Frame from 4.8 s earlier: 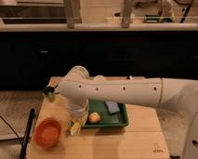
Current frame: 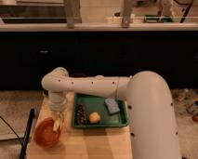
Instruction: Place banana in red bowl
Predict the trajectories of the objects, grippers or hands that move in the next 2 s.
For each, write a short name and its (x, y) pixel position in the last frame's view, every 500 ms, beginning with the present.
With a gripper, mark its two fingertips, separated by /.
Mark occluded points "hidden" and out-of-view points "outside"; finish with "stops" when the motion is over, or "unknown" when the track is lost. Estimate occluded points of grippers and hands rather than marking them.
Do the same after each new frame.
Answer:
pale yellow banana: (58, 123) (53, 125) (50, 128) (47, 130) (47, 130)
robot's right gripper: (60, 122)/(59, 122) (56, 124)/(54, 124) (52, 126)/(51, 126) (52, 129)/(45, 130) (58, 127)/(36, 131)

